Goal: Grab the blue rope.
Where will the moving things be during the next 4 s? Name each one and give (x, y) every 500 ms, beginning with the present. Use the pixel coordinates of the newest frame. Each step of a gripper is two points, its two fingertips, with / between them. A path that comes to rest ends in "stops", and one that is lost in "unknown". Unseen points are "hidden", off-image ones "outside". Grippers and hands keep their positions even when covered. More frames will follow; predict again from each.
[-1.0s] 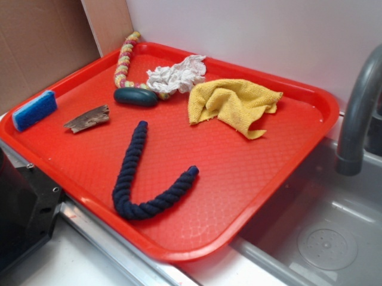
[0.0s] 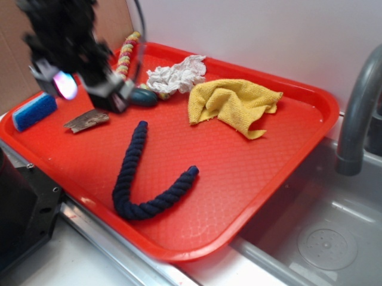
dark blue rope: (146, 182) (146, 182) (141, 179) (141, 179) (141, 179) (141, 179) (140, 179) (134, 176) (128, 114)
robot's right gripper: (71, 96)/(112, 108) (118, 174)/(157, 190) (117, 171)/(141, 181) (119, 58)/(127, 62) (87, 69)/(118, 75) (105, 141)/(146, 153) (99, 176)/(134, 189) (106, 183)/(123, 190) (122, 94)/(132, 102)

